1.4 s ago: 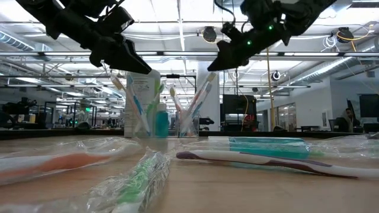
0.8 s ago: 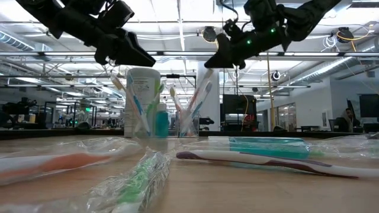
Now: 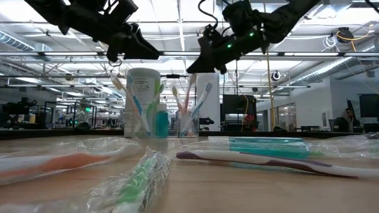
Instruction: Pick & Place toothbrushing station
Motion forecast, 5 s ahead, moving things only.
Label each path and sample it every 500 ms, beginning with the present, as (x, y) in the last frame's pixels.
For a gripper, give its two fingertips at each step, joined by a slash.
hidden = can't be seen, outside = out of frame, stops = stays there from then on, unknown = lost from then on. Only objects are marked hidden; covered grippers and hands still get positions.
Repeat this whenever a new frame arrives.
wrapped orange toothbrush: (66, 162) (66, 162) (66, 162) (66, 162) (66, 162) (63, 163) (64, 164) (86, 140) (113, 108) (141, 77) (147, 81)
wrapped green toothbrush: (137, 183) (137, 183) (137, 183) (137, 183) (137, 183) (137, 183) (137, 183) (140, 183) (143, 183) (146, 183) (146, 183)
robot's left gripper: (159, 54)/(159, 57) (160, 54)/(159, 56) (157, 53)/(155, 49) (146, 40)/(142, 27) (146, 101)/(150, 90) (107, 144)/(118, 135) (89, 168)/(103, 157) (110, 173)/(114, 171) (173, 72)/(173, 72) (151, 49)/(151, 49) (148, 70)/(148, 70)
robot's right gripper: (190, 72)/(190, 72) (182, 70)/(185, 71) (190, 49)/(193, 51) (188, 43)/(191, 45) (186, 40)/(189, 43) (188, 46)/(190, 49) (194, 49)/(194, 52) (200, 55)/(199, 58) (228, 65)/(229, 63) (237, 63)/(238, 61) (230, 63)/(232, 60)

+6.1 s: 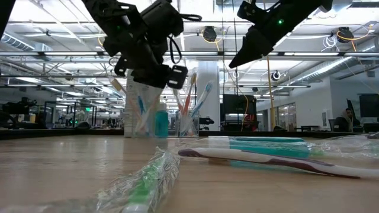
small blue mouthwash bottle: (261, 149) (261, 149) (261, 149) (261, 149) (261, 149) (261, 149) (261, 149) (261, 144) (255, 115) (249, 86) (199, 71)
wrapped green toothbrush: (146, 183) (146, 183) (146, 183) (146, 183) (146, 183) (146, 183) (146, 183) (145, 183) (141, 183) (137, 183) (137, 183)
robot's left gripper: (158, 85)/(164, 86) (147, 89)/(152, 89) (137, 67)/(142, 67) (164, 52)/(167, 48) (217, 48)/(218, 40) (232, 110)/(234, 102) (221, 125)/(225, 119) (222, 151)/(226, 147) (221, 152)/(223, 151) (217, 89)/(218, 86) (180, 51)/(180, 52)
robot's right gripper: (232, 65)/(234, 63) (232, 66)/(235, 65) (244, 82)/(242, 84) (228, 65)/(226, 70) (246, 65)/(241, 72) (253, 55)/(247, 64) stops

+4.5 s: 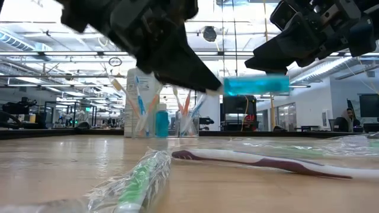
small blue mouthwash bottle: (249, 86) (199, 71) (177, 72) (172, 81) (170, 91) (170, 101) (173, 114) (175, 121) stops
robot's left gripper: (217, 89)/(218, 86) (180, 51)/(180, 52) (159, 67)/(158, 71) (163, 70)/(159, 74) (167, 85)/(161, 88) (169, 89)/(163, 91) (170, 94)/(161, 97) (180, 90)/(168, 97) (185, 74)/(181, 79) (176, 34)/(176, 36) (157, 35)/(157, 35)
robot's right gripper: (253, 56)/(247, 65) (253, 57)/(246, 65) (254, 58)/(247, 66) (254, 60)/(248, 68) (255, 61)/(248, 69) (256, 63)/(249, 70) (256, 64)/(249, 71) (256, 64)/(249, 71) (257, 65)/(249, 72) (256, 66)/(249, 72) (255, 76)/(250, 81)

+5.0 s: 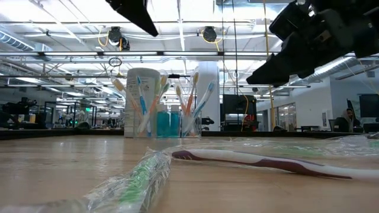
wrapped purple toothbrush: (351, 140) (351, 140) (351, 140) (348, 140) (278, 121) (223, 84) (205, 90) (195, 107) (192, 98) (188, 97) (191, 75)
robot's left gripper: (157, 35)/(157, 35) (150, 46)/(150, 44) (150, 58)/(151, 54) (151, 59)/(152, 56) (151, 58)/(152, 56) (151, 58)/(152, 55) (161, 38)/(163, 31) (189, 69)/(191, 56) (204, 96)/(209, 82) (203, 96)/(203, 95) (203, 97)/(204, 96)
robot's right gripper: (255, 76)/(250, 81) (288, 100)/(278, 103) (330, 142)/(316, 142) (323, 148)/(317, 146) (292, 125)/(292, 125) (240, 67)/(240, 67) (230, 72)/(230, 72) (220, 87)/(220, 87) (221, 83)/(221, 83) (220, 82)/(220, 81) (221, 85)/(218, 77)

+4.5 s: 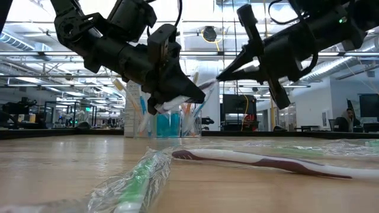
wrapped purple toothbrush: (188, 97) (191, 75) (194, 53) (196, 38) (196, 29) (196, 27) (197, 33) (200, 44) (202, 54) (199, 79) (197, 98)
robot's left gripper: (203, 96)/(203, 95) (203, 97)/(204, 96) (205, 67)/(205, 66) (200, 43)/(201, 43) (201, 38)/(202, 37) (201, 34)/(202, 33) (201, 36)/(202, 35) (200, 40)/(202, 36) (185, 58)/(191, 52) stops
robot's right gripper: (220, 82)/(220, 81) (221, 85)/(218, 77) (219, 36)/(219, 34) (211, 38)/(212, 41) (209, 17)/(209, 21) (209, 14)/(209, 21) (209, 8)/(209, 15) (209, 17)/(209, 18) (210, 37)/(211, 37) (205, 67)/(205, 67) (202, 90)/(203, 90)

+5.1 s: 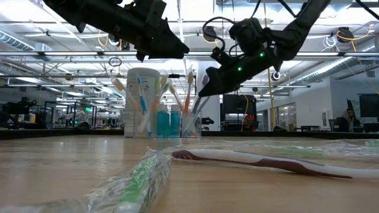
wrapped green toothbrush: (137, 183) (137, 183) (137, 183) (137, 183) (137, 183) (137, 183) (140, 185) (157, 95) (172, 29) (178, 34) (183, 35)
purple and white toothbrush: (275, 163) (275, 163) (275, 163) (275, 163) (275, 163) (275, 163) (280, 164) (283, 164) stops
robot's left gripper: (184, 55)/(188, 51) (184, 55)/(188, 51) (187, 53)/(191, 46) (176, 18)/(167, 1) (170, 5)/outside (184, 47)/(109, 5) (171, 208)/outside (159, 169)/(153, 170) outside (192, 10)/(192, 10) (193, 21)/(193, 21)
robot's right gripper: (202, 94)/(204, 94) (204, 83)/(208, 83) (225, 72)/(228, 74) (237, 80)/(237, 83) (228, 66)/(229, 71) (227, 60)/(227, 65) (227, 59)/(227, 64) (225, 56)/(226, 61) (225, 55)/(226, 61) (229, 49)/(228, 56) (219, 25)/(218, 33)

